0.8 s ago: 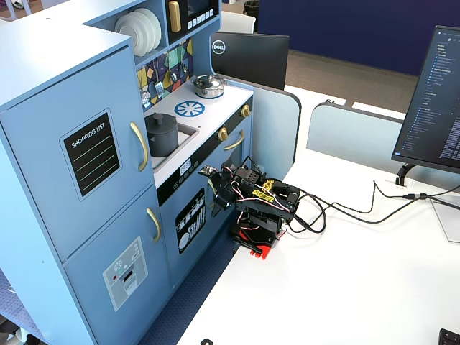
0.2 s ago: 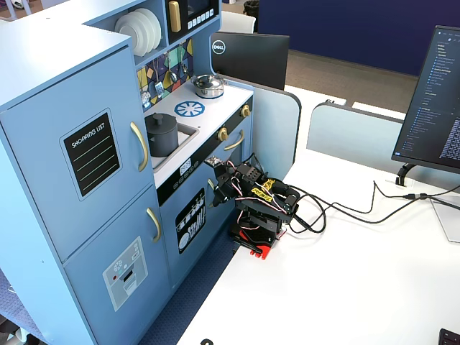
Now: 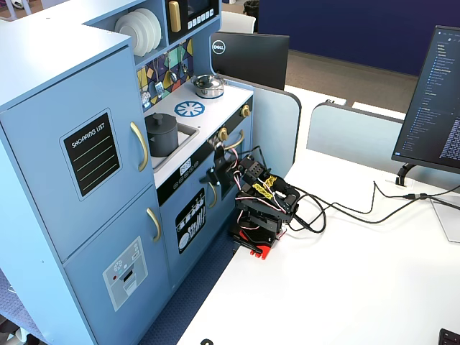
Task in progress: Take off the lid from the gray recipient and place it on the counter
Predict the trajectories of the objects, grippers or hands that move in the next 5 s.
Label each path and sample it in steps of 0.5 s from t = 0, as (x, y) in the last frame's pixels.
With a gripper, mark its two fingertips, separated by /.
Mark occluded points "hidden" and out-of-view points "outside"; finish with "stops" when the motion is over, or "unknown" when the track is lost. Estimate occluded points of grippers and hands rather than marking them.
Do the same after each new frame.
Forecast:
gray pot lid: (160, 122) (160, 122) (160, 122) (161, 123) (161, 123) (161, 122) (163, 116) (192, 101) (207, 103) (204, 112) (203, 119)
black robot gripper: (200, 182)/(200, 180) (191, 145)/(196, 140) (171, 126)/(180, 119) (157, 124)/(163, 117) (154, 123)/(158, 117) (153, 122)/(157, 118) (156, 115)/(159, 112) (186, 98)/(190, 96) (201, 99)/(205, 98) (198, 109)/(203, 107) (197, 116)/(201, 114)

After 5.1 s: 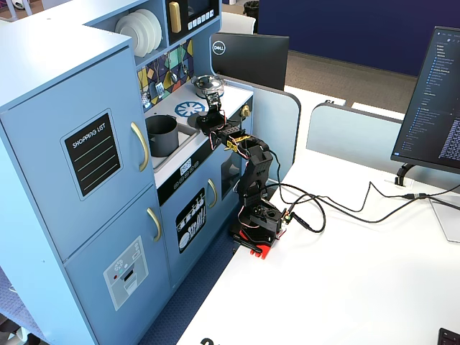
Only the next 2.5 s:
black robot gripper: (196, 118)/(201, 116) (192, 114)/(205, 111) (194, 128)/(206, 124) (203, 169)/(207, 166) (207, 208)/(207, 206) (202, 208)/(202, 206)

